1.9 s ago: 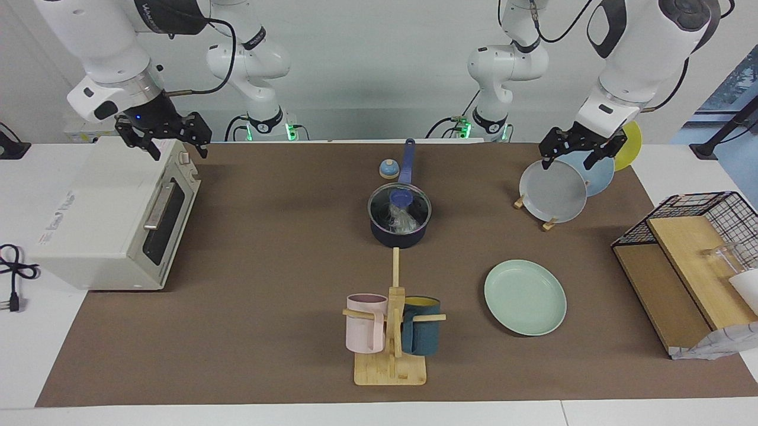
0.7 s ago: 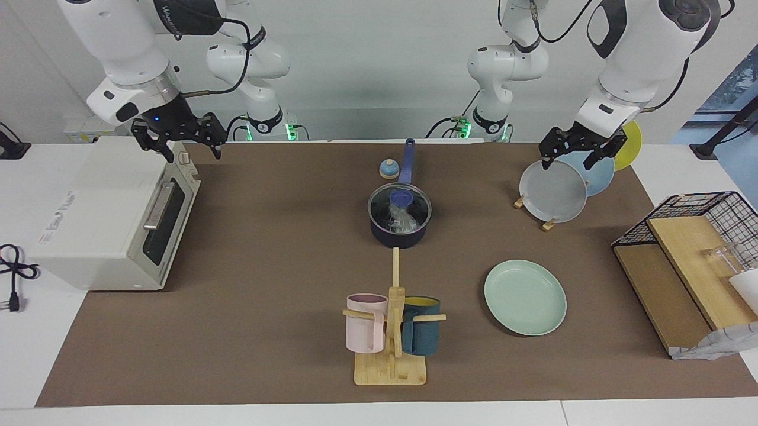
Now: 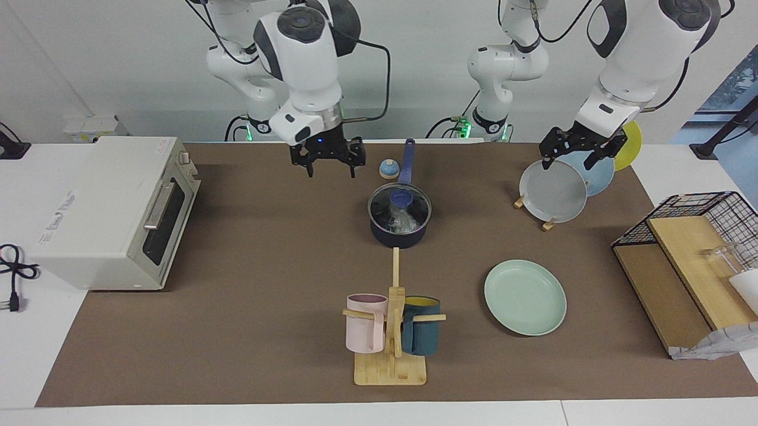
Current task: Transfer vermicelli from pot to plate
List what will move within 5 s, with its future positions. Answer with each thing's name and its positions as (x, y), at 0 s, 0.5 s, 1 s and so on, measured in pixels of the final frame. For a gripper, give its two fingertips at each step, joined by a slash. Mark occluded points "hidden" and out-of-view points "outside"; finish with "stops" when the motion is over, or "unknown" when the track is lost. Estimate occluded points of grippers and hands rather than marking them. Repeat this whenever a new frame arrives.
glass lid with blue knob: (399, 207) (399, 207) (399, 207) (399, 207) (399, 207) (399, 207) (399, 206) (394, 209) (362, 227) (307, 251) (272, 264)
robot's left gripper: (548, 167)/(587, 166) (549, 167)/(588, 167) (549, 168)/(588, 168) (549, 168)/(589, 168) (550, 169)/(589, 169) (550, 169)/(589, 169) (550, 169)/(589, 169) (550, 169)/(589, 169) (537, 169)/(577, 171) (460, 179)/(499, 184) (396, 207)/(430, 214)
robot's right gripper: (307, 174)/(346, 174) (375, 180)/(411, 181) (382, 187)/(416, 188) (386, 191)/(420, 191) (384, 197)/(414, 196) (386, 199)/(415, 198) (389, 201)/(412, 200) (387, 201)/(410, 200) (353, 216)/(378, 214) (291, 244)/(317, 240) (246, 256)/(272, 252)

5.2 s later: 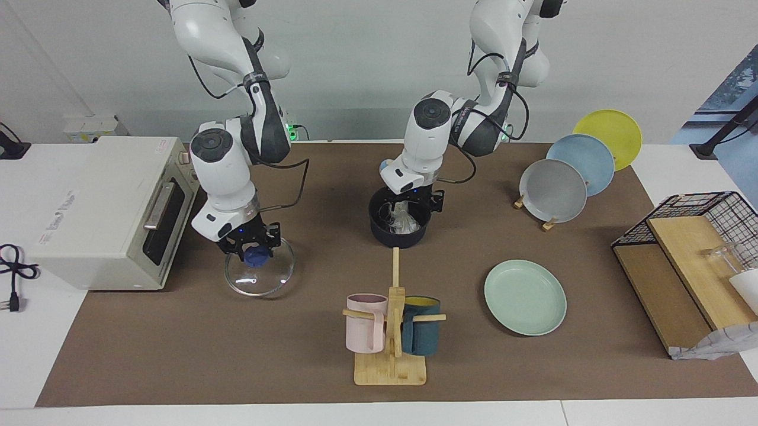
white vermicelli bundle: (402, 217) (402, 217) (402, 218) (402, 219) (420, 211) (448, 199) (524, 236) (539, 264) (541, 268) (532, 283) (526, 296)
robot's left gripper: (394, 211)/(426, 218) (390, 214)/(421, 218) (383, 217)/(414, 220) (390, 221)/(406, 223) (399, 215)/(406, 215) (438, 183)/(446, 183) (529, 227)/(537, 228) (537, 264)/(545, 265) (545, 264)/(552, 265) (532, 271)/(539, 272) (526, 288)/(535, 289)
robot's right gripper: (245, 259)/(270, 255) (246, 253)/(269, 250) (239, 250)/(271, 246) (221, 232)/(258, 229) (189, 187)/(233, 187) (188, 154)/(231, 155) stops

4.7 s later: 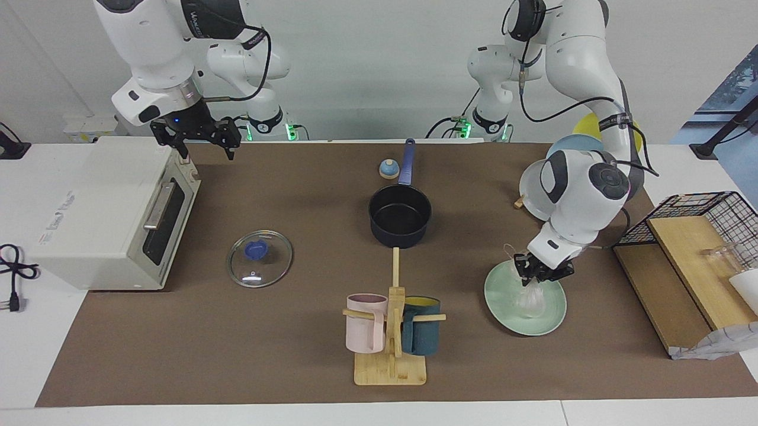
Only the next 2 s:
robot's left gripper: (528, 284)/(535, 285) (524, 284)/(545, 287) (543, 211)/(584, 213) (543, 161)/(583, 161) (556, 161)/(594, 158)

